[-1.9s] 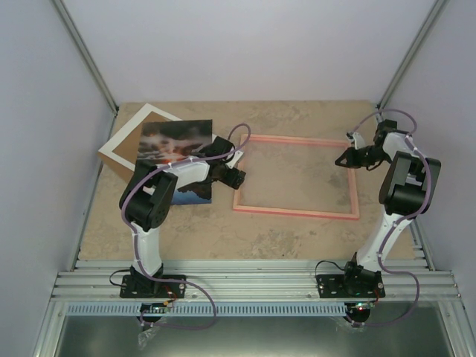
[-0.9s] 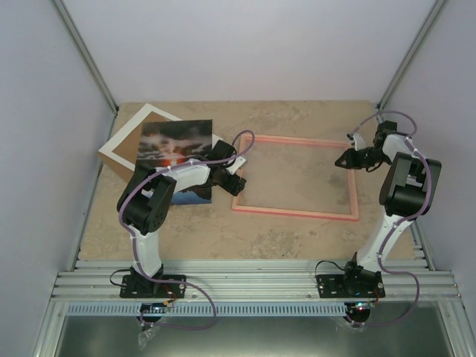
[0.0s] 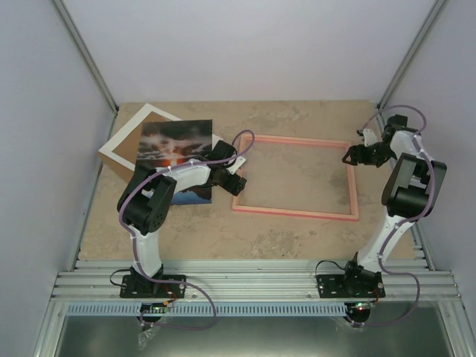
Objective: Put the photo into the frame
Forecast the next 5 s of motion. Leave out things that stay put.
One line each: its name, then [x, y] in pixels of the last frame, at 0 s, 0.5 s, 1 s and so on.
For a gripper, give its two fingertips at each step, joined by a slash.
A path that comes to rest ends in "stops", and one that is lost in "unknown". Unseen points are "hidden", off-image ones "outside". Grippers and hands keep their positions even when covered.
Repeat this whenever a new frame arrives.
robot's left gripper: [225, 176]/[243, 188] [225, 176]/[243, 188] [222, 173]/[241, 183] [217, 170]/[237, 178] [217, 170]/[237, 178] [217, 170]/[237, 178] [219, 166]/[239, 174] [222, 147]/[242, 152] [196, 141]/[219, 144] [141, 163]/[164, 158] [104, 161]/[126, 150]
robot's right gripper: [344, 160]/[358, 160] [350, 158]/[362, 158] [345, 167]/[353, 166] [338, 163]/[349, 163] [341, 186]/[351, 185] [341, 187]/[350, 185] [339, 170]/[353, 167] [338, 156]/[350, 154] [337, 149]/[352, 148] [296, 138]/[309, 129] [252, 157]/[261, 146]

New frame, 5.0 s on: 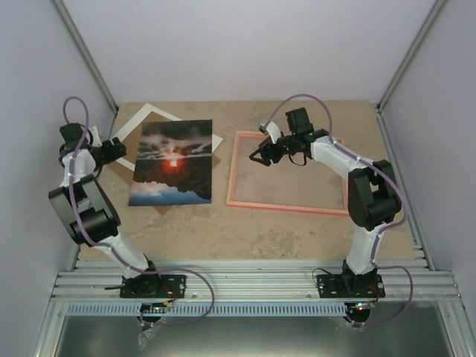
white mat border: [161, 146] [161, 146] [161, 146] [162, 146] [168, 146] [176, 146] [180, 146] [173, 144] stops
sunset photo: [173, 162] [173, 162] [173, 162] [174, 163] [176, 165] [182, 167] [187, 165] [181, 165] stops
brown backing board: [159, 161] [159, 161] [159, 161] [160, 162] [163, 163] [170, 164] stops
robot's left gripper: [103, 159]/[124, 148] [92, 149]/[108, 136] [97, 151]/[110, 138] [101, 156]/[114, 143] [107, 154]/[117, 142] [119, 152]/[122, 144] [125, 148]/[125, 148] [102, 117]/[102, 117] [83, 88]/[90, 83] [118, 148]/[127, 137] [118, 149]/[125, 137]
robot's right gripper: [251, 157]/[260, 147] [251, 161]/[260, 152] [251, 161]/[260, 152] [250, 160]/[260, 151] [252, 160]/[262, 151] [252, 160]/[262, 151] [253, 160]/[262, 151] [257, 158]/[267, 148] [263, 144]/[275, 133] [262, 145]/[274, 134] [262, 148]/[274, 138]

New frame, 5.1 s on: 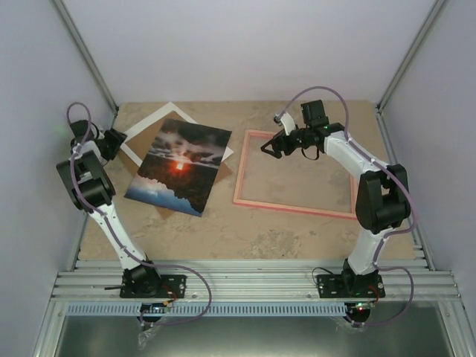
pink wooden picture frame: [297, 173] [297, 173] [301, 174] [303, 175] [311, 176] [314, 178] stops
white mat border: [173, 146] [183, 146] [188, 147] [194, 146] [202, 147] [206, 150] [206, 150] [206, 150] [209, 152] [213, 155] [213, 155]
sunset photo: [181, 166] [183, 167] [187, 168] [187, 167] [192, 169] stops
brown backing board: [171, 163] [177, 163] [180, 164] [181, 164] [188, 166] [192, 167] stops
robot's left gripper: [118, 148]/[125, 136] [131, 140]/[132, 135] [140, 139]/[142, 134] [149, 140]/[151, 136] [160, 140]/[161, 139] [163, 142]/[163, 142] [163, 142]/[163, 142] [163, 141]/[167, 136] [169, 143]/[173, 137] [168, 143]/[176, 138] [171, 164]/[184, 166]
robot's right gripper: [262, 149]/[274, 139] [263, 149]/[274, 138] [263, 149]/[274, 138] [263, 149]/[274, 138] [263, 148]/[274, 138] [238, 152]/[246, 142] [228, 157]/[231, 153] [227, 156]/[228, 154] [226, 155]/[227, 154] [221, 159]/[223, 156] [220, 163]/[225, 153]

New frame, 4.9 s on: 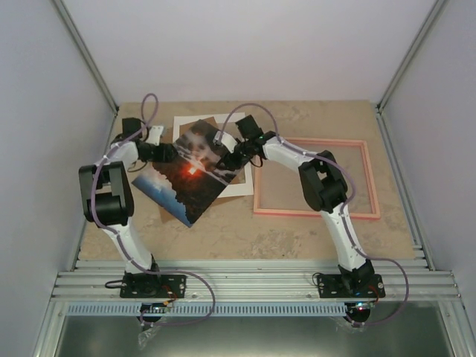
pink wooden picture frame: [315, 178] [315, 178] [317, 178] [325, 178] [331, 178] stops
white mat border: [213, 155] [213, 155] [213, 155] [213, 155] [213, 155] [213, 155] [213, 155] [213, 155] [213, 155] [213, 142] [222, 133]
sunset photo: [194, 170] [194, 170] [194, 170] [194, 170] [195, 170] [196, 170] [196, 170] [196, 170] [196, 170] [196, 159] [189, 160]
robot's left gripper: [164, 153]/[178, 154] [168, 170]/[182, 175] [145, 170]/[160, 175] [162, 163]/[177, 170] [185, 170]/[199, 177] [188, 174]/[202, 180] [187, 172]/[201, 178] [189, 171]/[204, 177] [190, 170]/[204, 176] [170, 165]/[191, 169] [159, 162]/[182, 163]
robot's right gripper: [217, 166]/[222, 156] [225, 177]/[230, 166] [233, 189]/[241, 179] [251, 191]/[260, 180] [247, 186]/[257, 183] [246, 174]/[251, 177] [251, 172]/[263, 176] [244, 172]/[257, 177] [243, 175]/[247, 178] [246, 154]/[246, 154] [249, 147]/[249, 147]

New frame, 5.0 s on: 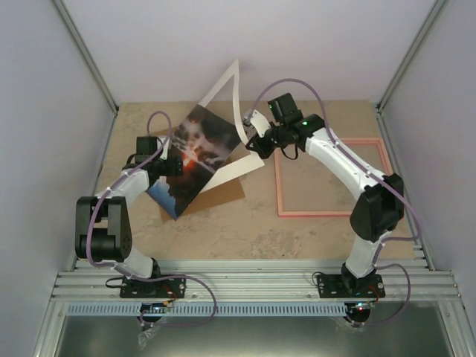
pink wooden picture frame: [335, 177] [335, 177] [335, 177] [335, 177] [335, 177] [335, 177] [335, 177] [335, 177] [335, 177] [333, 178] [315, 186]
white mat border: [221, 134] [244, 110] [246, 101] [252, 130] [257, 160] [259, 175] [256, 177] [257, 174] [258, 173] [258, 172] [256, 167]
sunset photo: [190, 160] [184, 170] stops
robot's left gripper: [159, 162]/[182, 163] [154, 165]/[177, 165] [168, 124]/[188, 122] [185, 166]/[196, 156] [198, 186]/[208, 175] [213, 181]/[214, 179] [210, 181]/[210, 181] [211, 177]/[211, 177] [211, 175]/[211, 175] [211, 175]/[211, 175] [211, 171]/[211, 170]
robot's right gripper: [247, 147]/[247, 146] [280, 130]/[280, 130] [312, 125]/[312, 124] [308, 187]/[308, 186] [305, 195]/[305, 194] [302, 199]/[303, 195] [313, 209]/[321, 184] [357, 176]/[375, 170] [387, 174]/[400, 171] [386, 176]/[391, 176] [367, 178]/[371, 178]

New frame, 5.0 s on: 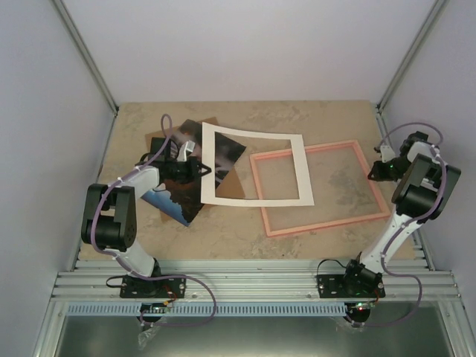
pink wooden picture frame: [316, 187] [296, 176] [278, 184] stops
white mat border: [256, 167] [254, 159] [260, 167] [266, 181] [273, 181] [277, 182] stops
robot's left gripper: [211, 170]/[211, 170] [211, 162]/[211, 162] [216, 168]/[216, 168] [221, 181]/[221, 181] [228, 181]/[228, 181] [233, 181]/[233, 181] [221, 182]/[234, 177] [210, 174]/[226, 174] [161, 164]/[182, 159] [106, 195]/[120, 179] [118, 194]/[125, 181]
robot's right gripper: [368, 178]/[372, 178] [351, 177]/[355, 178] [333, 184]/[337, 185] [333, 177]/[341, 180] [333, 176]/[341, 180] [331, 177]/[339, 181] [332, 175]/[340, 178] [322, 171]/[330, 172] [288, 168]/[297, 161] [257, 175]/[263, 164] [257, 175]/[264, 165]

